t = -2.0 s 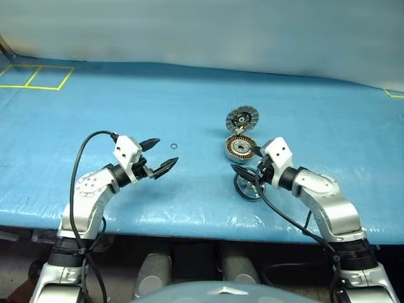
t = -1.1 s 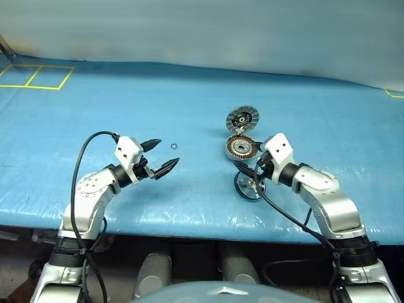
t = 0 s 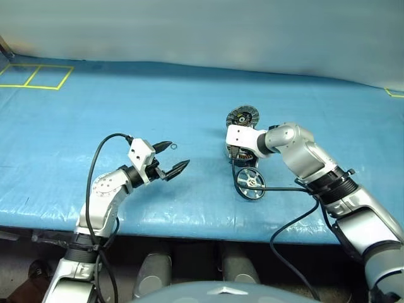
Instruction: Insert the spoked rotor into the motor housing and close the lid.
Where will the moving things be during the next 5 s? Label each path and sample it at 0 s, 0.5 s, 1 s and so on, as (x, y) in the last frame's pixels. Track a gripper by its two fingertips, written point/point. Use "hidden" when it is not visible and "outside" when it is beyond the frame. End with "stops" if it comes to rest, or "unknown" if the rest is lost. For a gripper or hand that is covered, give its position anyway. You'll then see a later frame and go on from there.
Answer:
motor housing with copper coils: (241, 149) (241, 149) (241, 149) (241, 149) (242, 150) (229, 152) (206, 168) (204, 167) (199, 169) stops
round motor lid: (242, 119) (242, 119) (242, 119) (242, 119) (243, 121) (233, 122) (207, 138) (208, 137) (196, 137) stops
left gripper: (172, 142)/(190, 160) (170, 145)/(188, 162) (170, 145)/(188, 162) (170, 146)/(188, 163) (168, 149)/(186, 166) (166, 150)/(184, 167) (160, 151)/(179, 169) (158, 153)/(177, 169) (158, 153)/(177, 169) (158, 143)/(176, 158) (162, 135)/(179, 150)
right gripper: (242, 143)/(231, 161) (244, 144)/(236, 165) (244, 145)/(237, 166) (244, 146)/(236, 167) (244, 148)/(239, 161) (232, 151)/(224, 166) (211, 166)/(204, 182) (207, 165)/(198, 181) (206, 166)/(190, 191) (213, 163)/(198, 186) (221, 162)/(206, 183)

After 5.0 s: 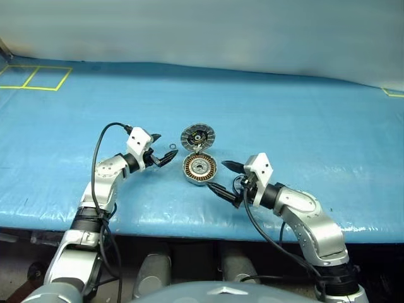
small metal ring: (173, 146) (173, 146) (175, 146) (175, 146) (172, 151) (174, 155) (196, 163) (201, 167) stops
left gripper: (162, 135)/(179, 150) (161, 138)/(177, 151) (165, 137)/(181, 149) (175, 145)/(179, 148) (172, 149)/(175, 152) (174, 151)/(177, 155) (197, 158)/(198, 163) (203, 163)/(205, 167) (203, 163)/(205, 167) (204, 163)/(205, 168) (199, 153)/(208, 170)
right gripper: (221, 162)/(206, 183) (223, 165)/(208, 183) (223, 161)/(208, 179) (225, 159)/(209, 177) (222, 159)/(206, 177) (224, 164)/(209, 183) (226, 167)/(211, 186) stops

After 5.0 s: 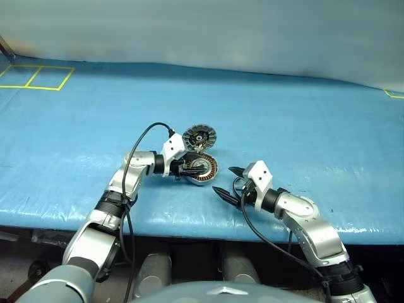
left gripper: (199, 153)/(208, 170) (204, 157)/(205, 160) (205, 162)/(206, 165) (205, 165)/(206, 167) (199, 154)/(201, 157) (204, 161)/(205, 164) (204, 164)/(205, 166) (203, 166)/(204, 168) (203, 166)/(204, 169) (201, 166)/(202, 168) (196, 166)/(196, 169)

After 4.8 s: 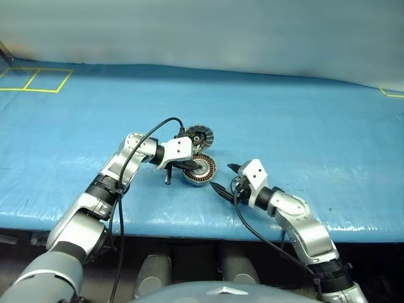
spoked rotor: (248, 188) (249, 189) (250, 189) (250, 189) (251, 192) (253, 193) (254, 192) (254, 192) (244, 185) (232, 171) (215, 159)
left gripper: (198, 165)/(199, 168) (192, 167)/(193, 170) (186, 169)/(187, 171) (184, 169)/(186, 171) (184, 169)/(185, 171) (183, 170)/(185, 172) (183, 170)/(184, 172) (183, 170)/(184, 172) (183, 170)/(184, 172) (182, 169)/(183, 170) (181, 167)/(182, 169)
right gripper: (227, 165)/(210, 182) (239, 164)/(220, 182) (251, 163)/(231, 181) (259, 171)/(239, 189) (260, 180)/(242, 198) (259, 183)/(246, 199) (258, 185)/(248, 197) (255, 187)/(249, 194) (248, 180)/(240, 188) (237, 167)/(229, 175) (219, 156)/(213, 162)

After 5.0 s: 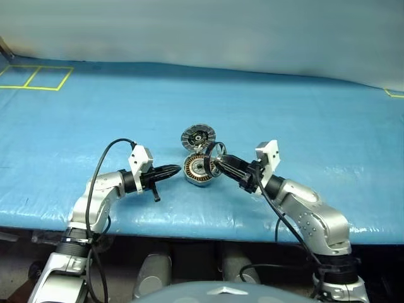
spoked rotor: (215, 159) (205, 162) (205, 162) (201, 165) stops
left gripper: (181, 167)/(182, 169) (181, 169)/(182, 170) (179, 169)/(181, 171) (179, 170)/(180, 172) (179, 170)/(180, 172) (178, 170)/(179, 172) (177, 170)/(179, 172) (177, 169)/(178, 171) (168, 154)/(169, 156) (166, 124)/(167, 126) (186, 115)/(187, 117)
right gripper: (219, 156)/(213, 162) (208, 160)/(203, 166) (210, 158)/(204, 166) (212, 158)/(204, 167) (212, 156)/(207, 162) (208, 158)/(206, 161) (208, 153)/(206, 155) (216, 140)/(214, 142) (226, 137)/(224, 139) (224, 160)/(223, 162) (222, 177)/(221, 179)

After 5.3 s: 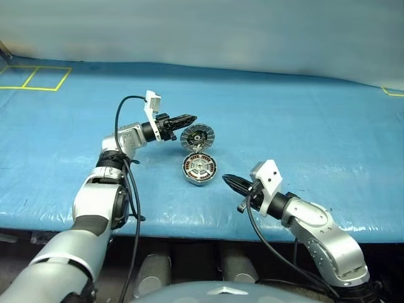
round motor lid: (197, 138) (202, 146) (204, 156) (204, 165) (203, 165) (203, 165) (201, 165) (199, 165) stops
left gripper: (196, 116)/(197, 118) (201, 135)/(203, 136) (201, 151)/(203, 153) (197, 163)/(199, 165) (188, 162)/(189, 165) (182, 164)/(184, 167) (178, 166)/(180, 169) (174, 169)/(176, 171) stops
right gripper: (223, 175)/(222, 177) (224, 171)/(223, 173) (224, 168)/(223, 170) (222, 164)/(219, 167) (213, 153)/(201, 164) (211, 153)/(194, 169) (209, 154)/(192, 168) (207, 155)/(191, 168) (205, 156)/(189, 168) (203, 157)/(188, 168) (202, 158)/(187, 168)

